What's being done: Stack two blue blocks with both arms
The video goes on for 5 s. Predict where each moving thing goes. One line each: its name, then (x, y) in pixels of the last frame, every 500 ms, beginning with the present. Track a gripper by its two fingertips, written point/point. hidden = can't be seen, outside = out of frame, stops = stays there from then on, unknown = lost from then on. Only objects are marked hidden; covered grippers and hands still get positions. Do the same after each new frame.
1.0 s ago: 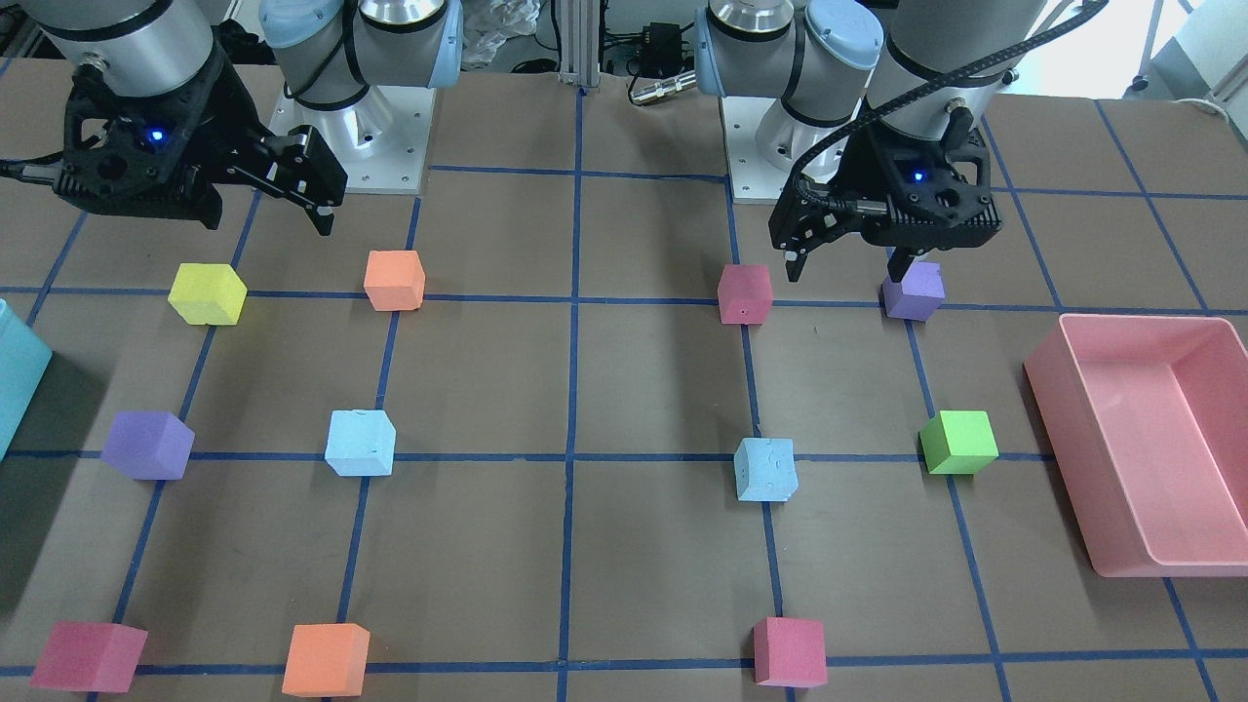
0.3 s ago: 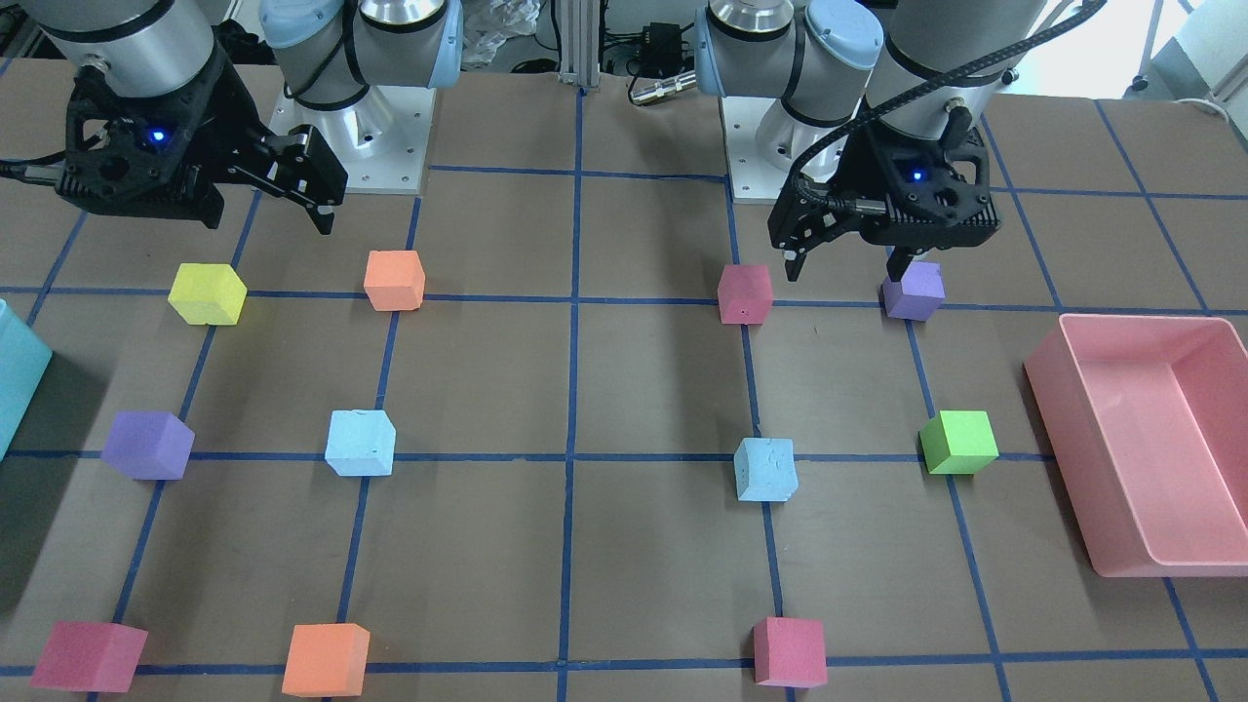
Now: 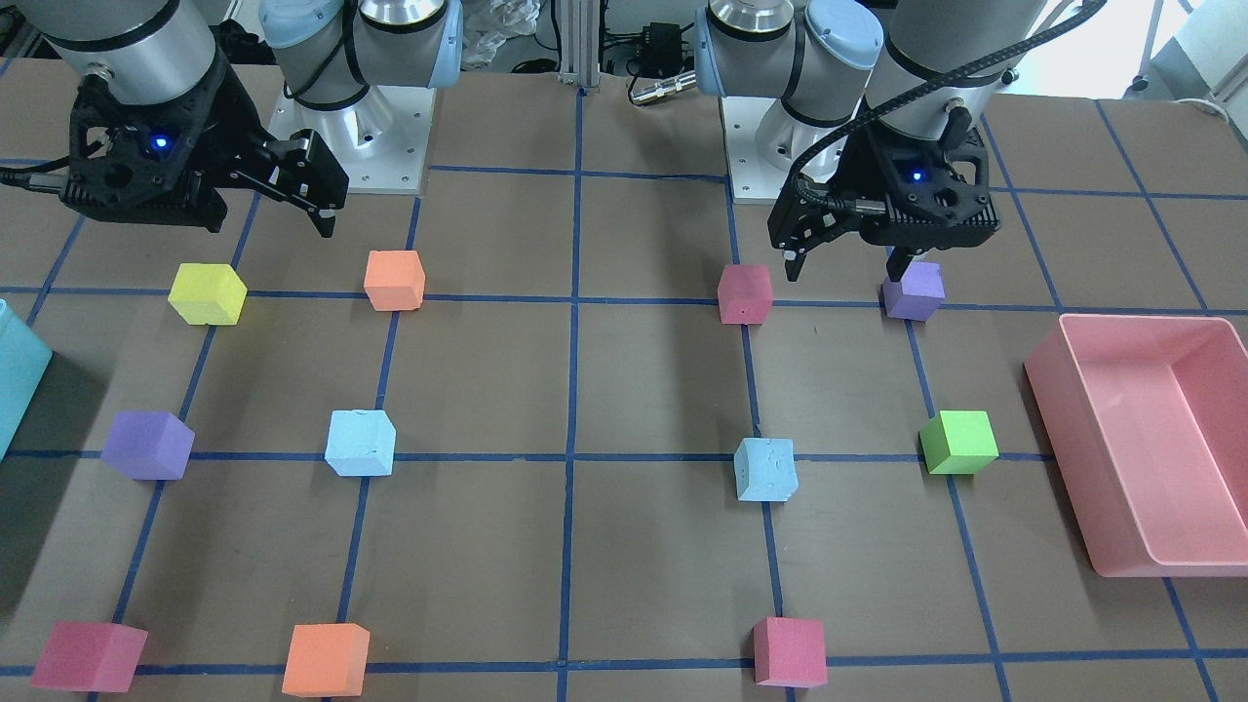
light blue block: (361, 443) (361, 443) (361, 443) (361, 443) (361, 443) (361, 443) (361, 443) (422, 418) (491, 391) (560, 363) (571, 359)
light blue block: (764, 470) (764, 470) (764, 470) (764, 470) (764, 470) (764, 470) (764, 470) (764, 466) (763, 462) (763, 457) (750, 437)
robot's left gripper: (886, 276)/(794, 276) (879, 294)/(789, 294) (851, 386)/(768, 386) (818, 452)/(744, 453) (794, 468)/(726, 468) (791, 478)/(723, 477) (793, 481)/(728, 479) (781, 485)/(739, 483) (780, 479)/(737, 476) (780, 472)/(739, 470) (762, 441)/(720, 438)
robot's right gripper: (328, 230)/(225, 226) (325, 235)/(222, 230) (327, 248)/(227, 243) (341, 367)/(248, 363) (368, 446)/(286, 442) (388, 451)/(314, 447) (393, 441)/(328, 438) (388, 450)/(343, 448) (520, 412)/(475, 409) (587, 370)/(546, 369) (588, 356)/(548, 356)

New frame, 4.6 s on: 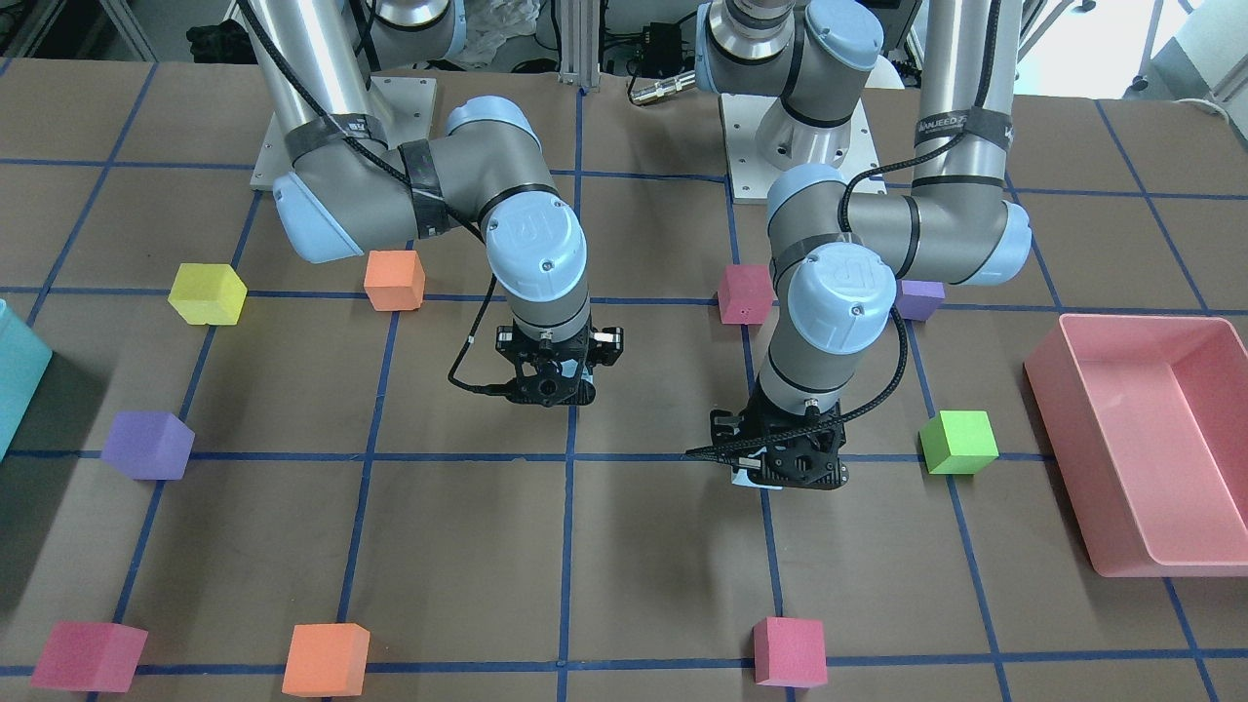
light blue block: (762, 456) (748, 433) (733, 410) (716, 393) (687, 381) (645, 363) (602, 345) (573, 333) stops
robot's left gripper: (779, 469)/(737, 466) (758, 435)/(716, 432) (749, 413)/(707, 411) (739, 409)/(698, 406) (698, 392)/(656, 390) (618, 366)/(577, 365) (593, 346)/(553, 346) (592, 348)/(553, 349) (602, 348)/(545, 349) (624, 346)/(550, 346) (776, 321)/(689, 314)
robot's right gripper: (587, 366)/(546, 365) (589, 355)/(549, 355) (598, 351)/(550, 351) (596, 364)/(527, 361) (463, 374)/(381, 366) (375, 303)/(284, 296) (348, 275)/(253, 270) (342, 263)/(245, 258) (339, 258)/(242, 253) stops

